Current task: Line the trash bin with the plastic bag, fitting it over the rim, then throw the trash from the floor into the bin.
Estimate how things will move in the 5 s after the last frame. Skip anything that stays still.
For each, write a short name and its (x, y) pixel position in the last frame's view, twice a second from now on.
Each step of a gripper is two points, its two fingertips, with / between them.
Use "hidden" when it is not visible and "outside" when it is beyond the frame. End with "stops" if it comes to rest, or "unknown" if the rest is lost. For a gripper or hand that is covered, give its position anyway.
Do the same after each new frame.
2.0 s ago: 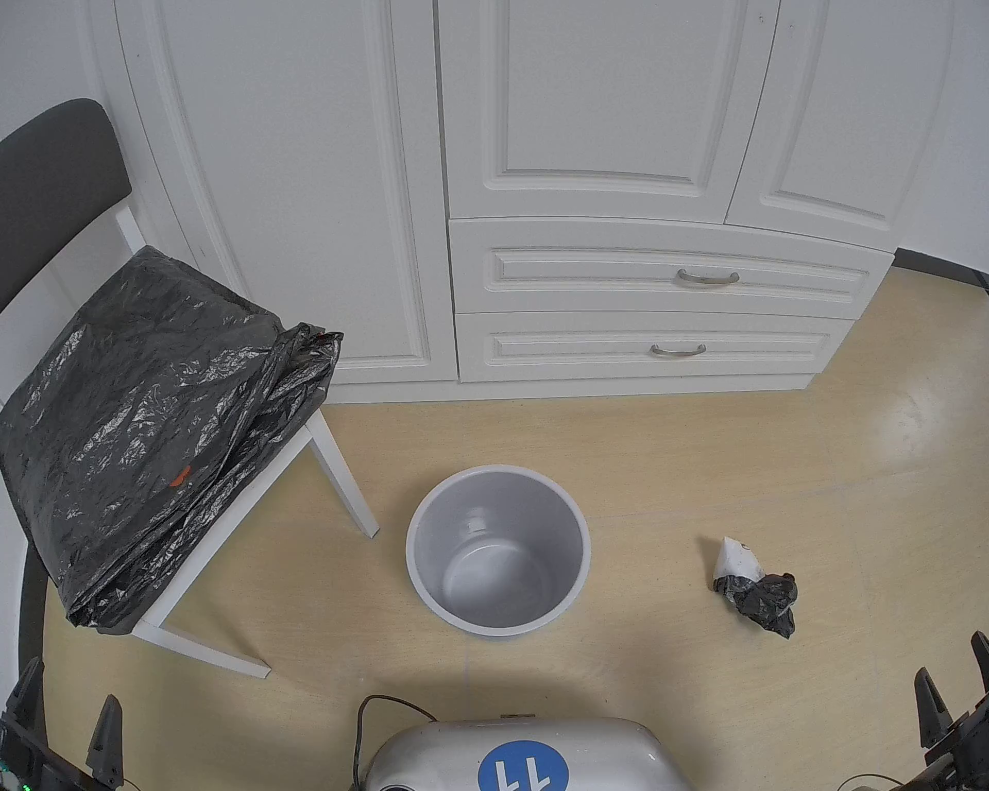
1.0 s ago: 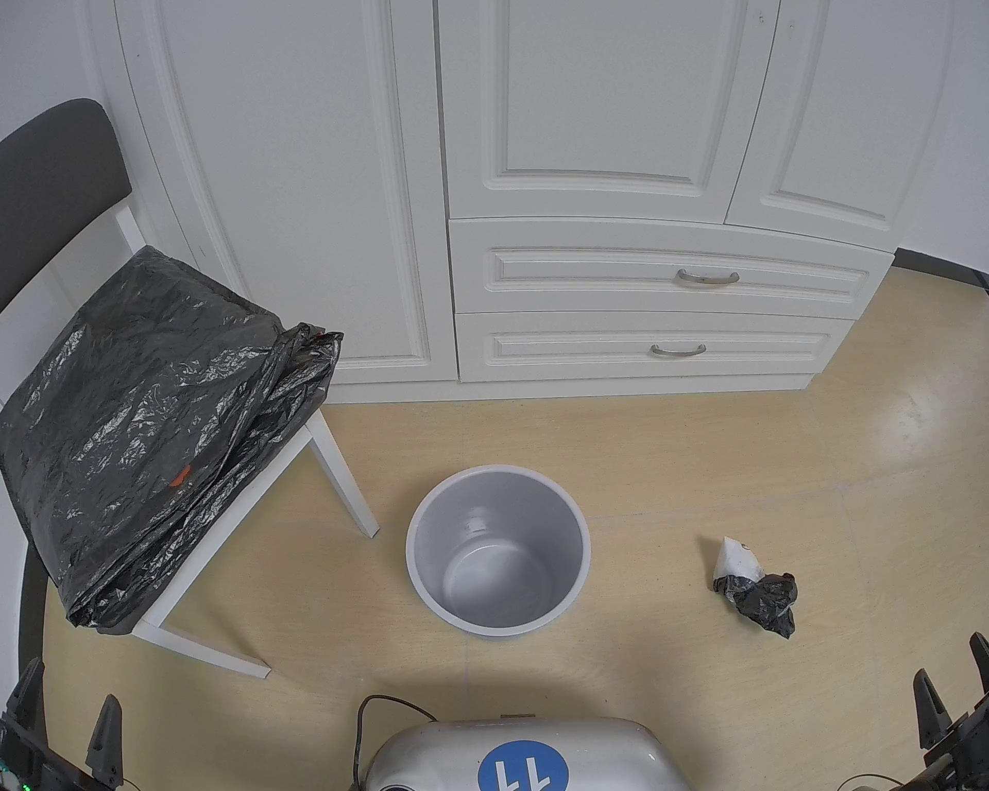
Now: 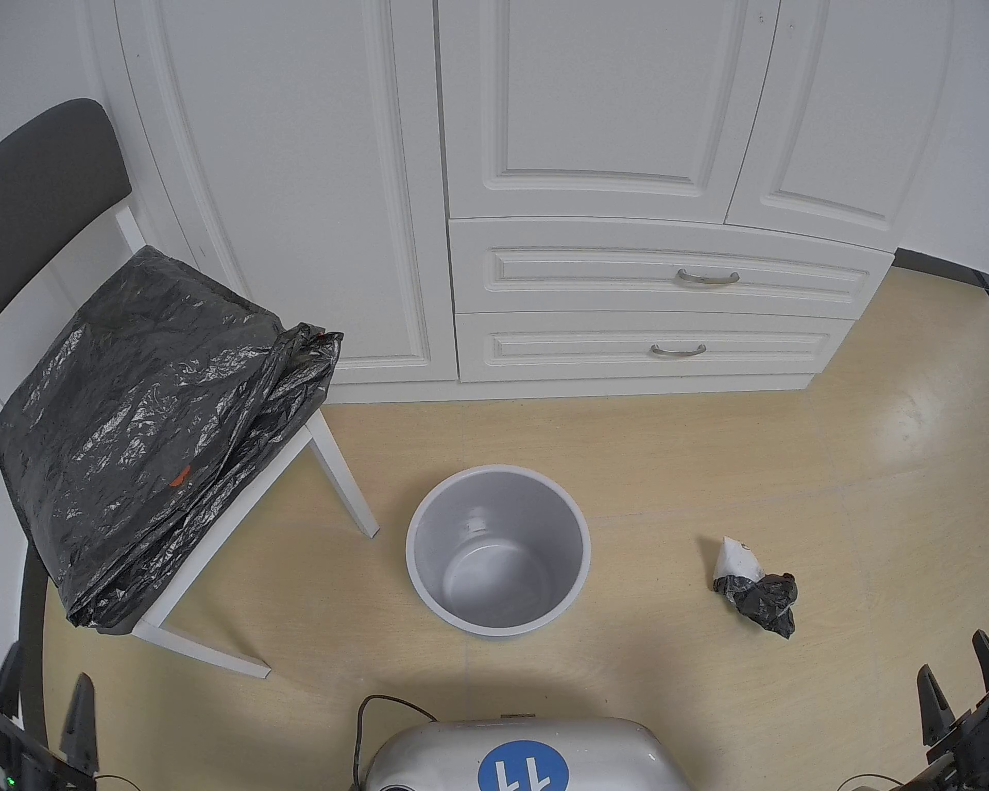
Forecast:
robot's left gripper: (23, 649)/(88, 680) outside/(14, 621) outside/(37, 576) outside/(42, 615) (20, 610)/(89, 650) (39, 606)/(110, 653) (35, 567)/(102, 613) outside/(48, 571) (1, 546)/(63, 571) (28, 571)/(90, 592) (30, 597)/(93, 617)
robot's right gripper: (924, 669)/(975, 636) (952, 650)/outside (948, 522)/(987, 497) (915, 518)/(959, 498) (896, 534)/(942, 512) (886, 542)/(934, 518) (876, 544)/(924, 518) (872, 547)/(921, 519) stops

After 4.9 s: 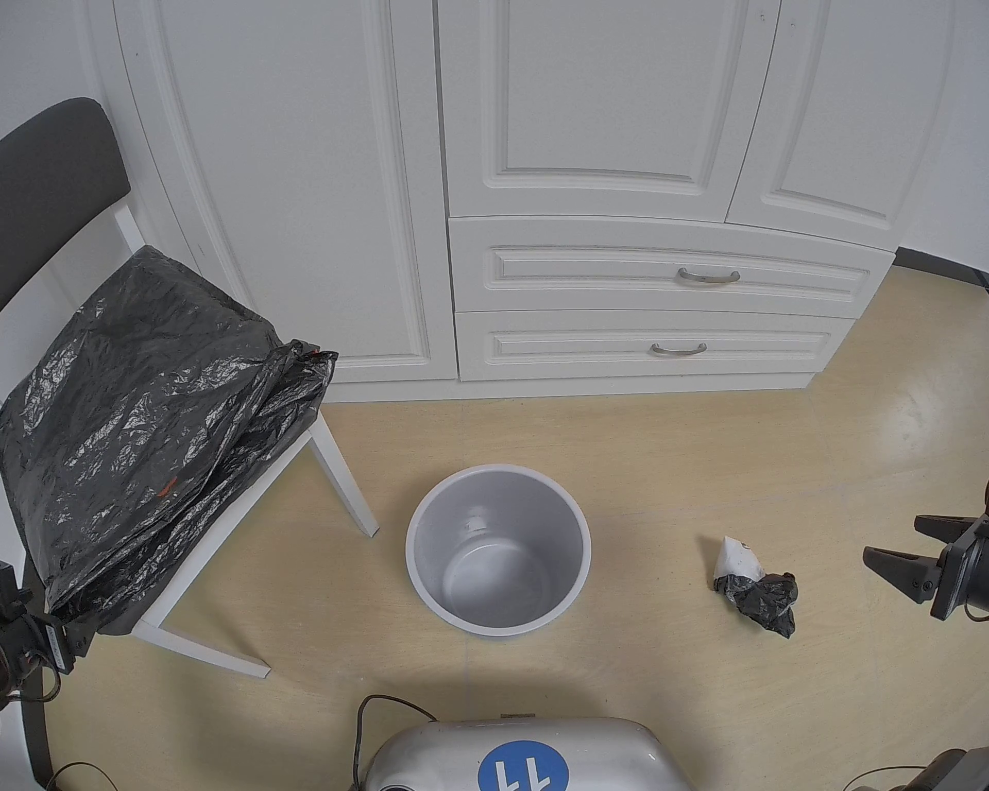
robot's left gripper: (30, 596)/(93, 616) (16, 576)/(76, 592) (4, 589)/(61, 595) outside/(50, 575) (29, 622)/(85, 623) (23, 617)/(76, 612) (13, 600)/(65, 592) outside/(51, 568) outside/(43, 559) (14, 568)/(21, 567) (23, 559)/(26, 559)

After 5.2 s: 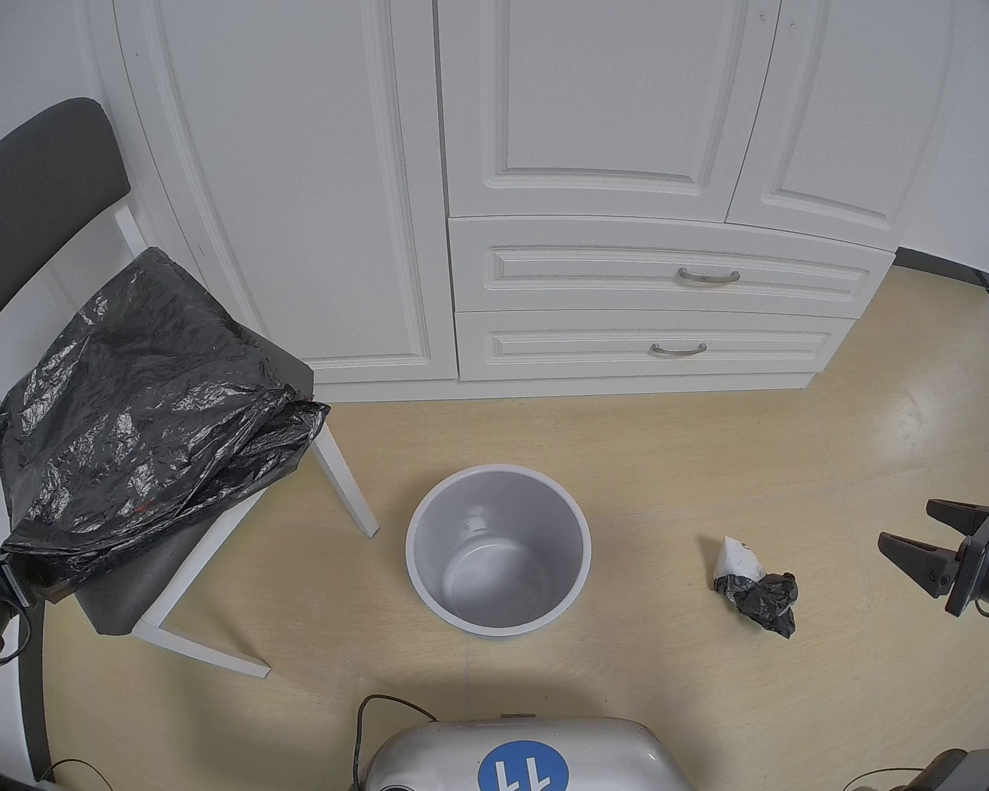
black plastic bag: (145, 428) (147, 433) (148, 438) (150, 443) (192, 416) (234, 389) (300, 372) (384, 395) (399, 412) (393, 411) (386, 410)
robot's left gripper: (21, 552)/(23, 551) (6, 575)/(54, 561) (6, 581)/(54, 568) (23, 569)/(26, 569) (43, 507)/(45, 505) (89, 380)/(91, 378) (161, 268)/(164, 265) (220, 234)/(224, 230) (214, 211)/(217, 207) (224, 183)/(228, 178) (241, 173)/(245, 167)
robot's right gripper: (883, 539)/(929, 507) (884, 537)/(929, 505) (885, 536)/(930, 504) (886, 534)/(931, 502) (887, 531)/(932, 500) (883, 511)/(928, 482) (806, 454)/(859, 436) (670, 470)/(746, 457) (674, 512)/(753, 485) (649, 600)/(729, 548) (596, 642)/(681, 590)

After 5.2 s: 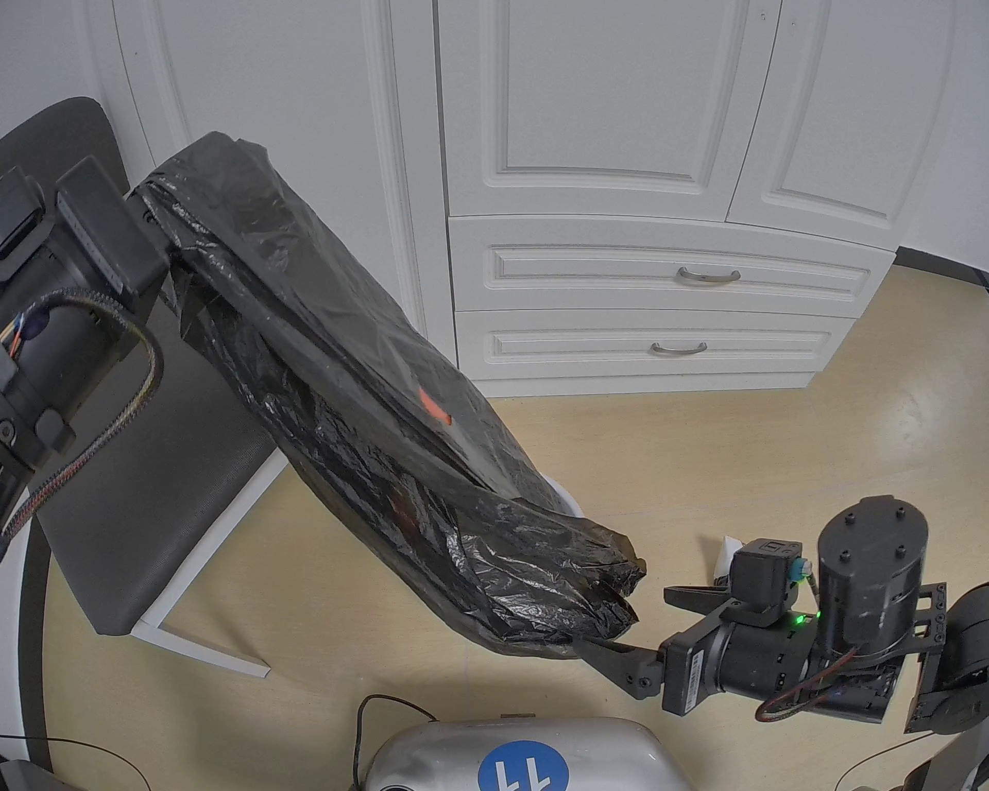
black plastic bag: (383, 409) (375, 378) (367, 346) (360, 321) (357, 320) (363, 328) (431, 382) (499, 406) (556, 431) (606, 490) (599, 488)
robot's left gripper: (242, 165)/(246, 159) (248, 152)/(252, 145) (220, 104)/(224, 97) (210, 81)/(213, 73) (217, 80)/(220, 72) (229, 88)/(233, 81) (279, 166)/(284, 161) (330, 260)/(336, 257) (372, 310)/(380, 309) (425, 375)/(432, 374) (420, 405)/(426, 404)
robot's right gripper: (580, 640)/(667, 594) (569, 511)/(655, 516) (573, 454)/(644, 488) (572, 454)/(638, 493) (577, 460)/(624, 487) (601, 465)/(605, 467) (630, 430)/(634, 432) (670, 372)/(673, 374) (724, 380)/(728, 382) (787, 446)/(790, 446) (821, 508)/(825, 506)

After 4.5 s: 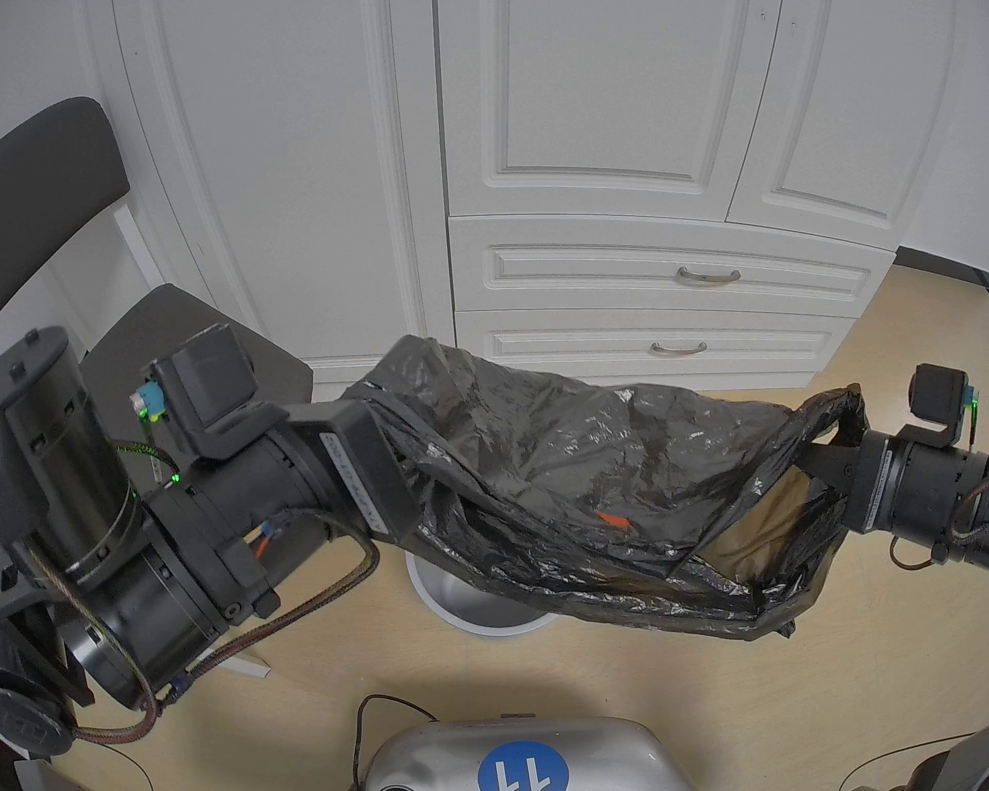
black plastic bag: (606, 490) (599, 488) (593, 487) (602, 440) (602, 438) (572, 533) (554, 578) (558, 571) (559, 569) (544, 578) (520, 576)
robot's left gripper: (425, 375)/(432, 374) (420, 405)/(426, 404) (439, 352)/(444, 350) (439, 307)/(444, 303) (437, 366)/(442, 364) (391, 589)/(397, 591) (377, 607)/(382, 609) (439, 534)/(445, 536) (490, 594)/(496, 597) (492, 600)/(498, 603) (485, 592)/(490, 595)
robot's right gripper: (787, 446)/(790, 446) (821, 508)/(825, 506) (809, 472)/(813, 471) (791, 330)/(795, 332) (766, 397)/(769, 397) (761, 565)/(765, 563) (751, 621)/(755, 618) (716, 564)/(720, 561) (659, 605)/(663, 601) (615, 586)/(619, 584) (583, 560)/(588, 560)

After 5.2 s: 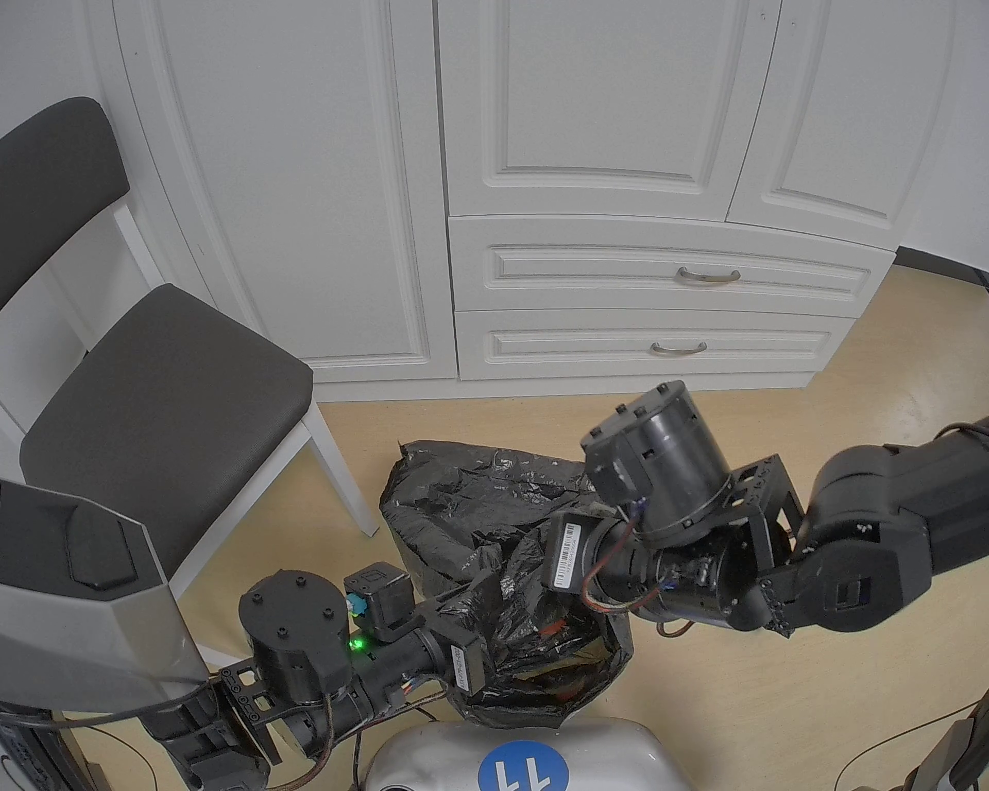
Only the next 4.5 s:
black plastic bag: (510, 575) (498, 570) (497, 575) (494, 583) (492, 592) (491, 594) (490, 593) (491, 583) (492, 571) (497, 566)
robot's left gripper: (487, 588)/(492, 590) (474, 585)/(535, 602) (470, 624)/(549, 661) (448, 664)/(513, 711) (443, 660)/(509, 708) (418, 665)/(486, 718) (423, 684)/(489, 741) (451, 668)/(525, 708) (475, 630)/(554, 656) (486, 622)/(567, 647)
robot's right gripper: (566, 551)/(572, 551) (542, 548)/(547, 549) (543, 545)/(548, 546) (542, 547)/(547, 548) (540, 547)/(546, 548) (540, 547)/(545, 548) (539, 548)/(544, 548) (537, 544)/(543, 545) (532, 532)/(538, 534) (510, 541)/(516, 543)

